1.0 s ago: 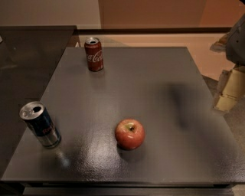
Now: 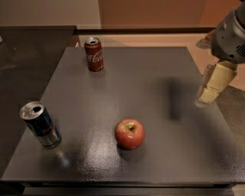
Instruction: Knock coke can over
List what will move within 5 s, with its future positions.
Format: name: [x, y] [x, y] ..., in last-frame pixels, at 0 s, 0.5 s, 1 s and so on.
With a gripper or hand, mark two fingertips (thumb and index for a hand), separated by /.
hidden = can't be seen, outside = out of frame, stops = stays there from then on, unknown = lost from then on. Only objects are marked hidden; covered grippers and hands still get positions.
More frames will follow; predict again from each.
robot gripper: [200, 104]/[198, 45] [181, 98]/[184, 45] [163, 92]/[172, 42] [135, 81]/[151, 39] [124, 76]/[142, 39] [114, 73]/[132, 39] [104, 69]/[123, 38] [98, 69]/[116, 40] [93, 68]/[111, 40] [88, 67]/[105, 40] [88, 64]/[101, 42]
human hand on the right: outside outside outside outside outside outside outside outside [76, 16]/[78, 18] [40, 10]/[43, 13] outside

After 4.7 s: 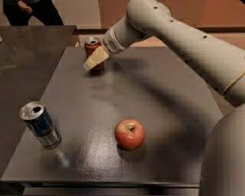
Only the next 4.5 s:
red Coca-Cola can: [94, 54] [95, 53] [96, 52] [100, 51] [109, 51] [119, 50] [128, 55] [137, 61] [141, 66] [140, 71]
robot gripper: [87, 67]/[103, 41] [88, 63]/[100, 43] [90, 59]/[98, 46] [95, 57]/[99, 47] [105, 57]/[109, 47] [115, 57]/[119, 47] [125, 62]/[128, 52] [136, 69]/[138, 58] [142, 75]/[143, 64] [144, 80]/[144, 68]

